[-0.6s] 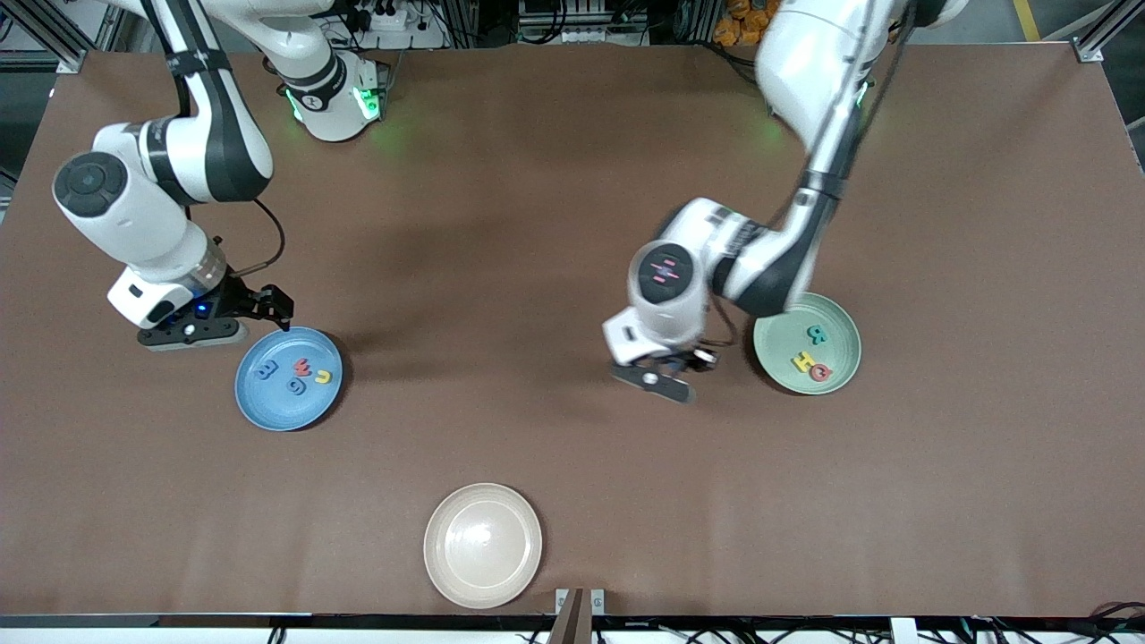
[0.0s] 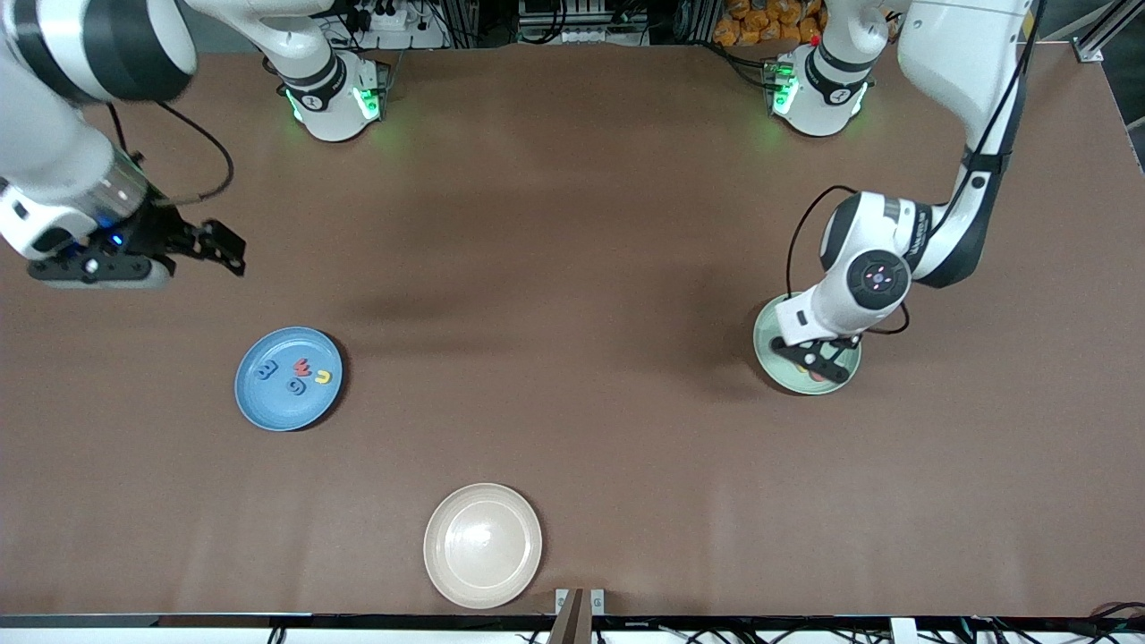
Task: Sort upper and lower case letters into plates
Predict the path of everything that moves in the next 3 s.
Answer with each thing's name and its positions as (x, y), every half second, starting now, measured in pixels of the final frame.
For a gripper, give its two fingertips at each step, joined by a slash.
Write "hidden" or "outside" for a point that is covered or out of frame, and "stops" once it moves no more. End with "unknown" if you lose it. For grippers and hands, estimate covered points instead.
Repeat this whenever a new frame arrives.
robot's left gripper: (797, 331)/(814, 339) (798, 308)/(841, 327) (831, 334)/(895, 348) (921, 323)/(995, 328) (936, 295)/(1009, 298) (946, 268)/(1017, 269) (967, 235)/(1039, 235)
robot's right gripper: (178, 272)/(241, 271) (132, 223)/(205, 219) (121, 217)/(195, 215) (114, 206)/(188, 206) (97, 205)/(171, 206) (98, 206)/(172, 207) (92, 216)/(167, 217)

